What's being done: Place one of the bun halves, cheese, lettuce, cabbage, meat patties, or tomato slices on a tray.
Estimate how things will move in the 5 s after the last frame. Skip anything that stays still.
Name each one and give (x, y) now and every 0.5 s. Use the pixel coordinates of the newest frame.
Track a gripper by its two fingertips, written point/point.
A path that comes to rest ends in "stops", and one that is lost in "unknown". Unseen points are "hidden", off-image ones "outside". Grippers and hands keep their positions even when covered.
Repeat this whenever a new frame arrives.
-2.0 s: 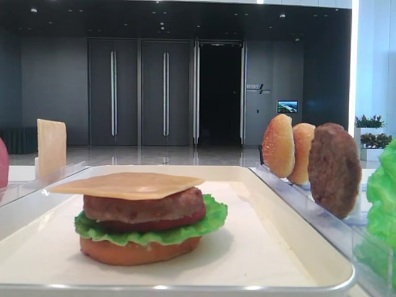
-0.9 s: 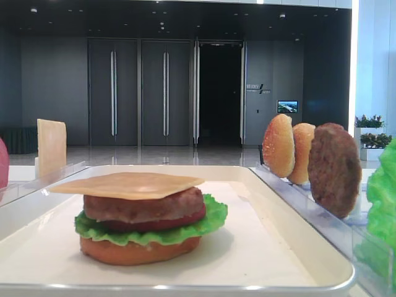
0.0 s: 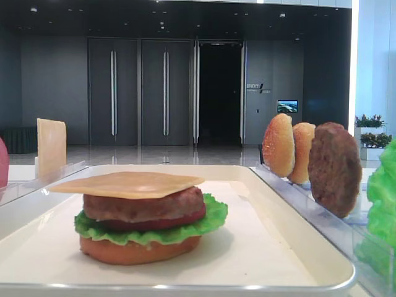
sesame top bun: (279, 145) (279, 145) (279, 145) (279, 145) (279, 145) (279, 145) (279, 145) (278, 145) (278, 145) (272, 124) (231, 85)
black robot gripper: outside outside outside outside (268, 79)/(303, 84) (258, 98)/(301, 107) (256, 113)/(300, 122) (262, 122)/(295, 127) (268, 130)/(290, 133) (263, 108)/(284, 110) (227, 58)/(249, 70)

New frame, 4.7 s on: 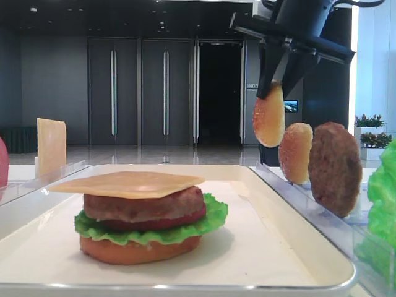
sesame top bun: (269, 114) (210, 68) (156, 50) (122, 77) (114, 107) (112, 117) (110, 128) (114, 142) (130, 160) (135, 167) (135, 167)
black robot gripper: (261, 97)/(282, 100) (207, 36)/(231, 52) (161, 7)/(183, 37) (134, 31)/(152, 68) (128, 61)/(145, 96) (126, 71)/(143, 106) (124, 81)/(142, 117) (123, 79)/(152, 137) (162, 71)/(203, 134) (244, 50)/(287, 90) outside

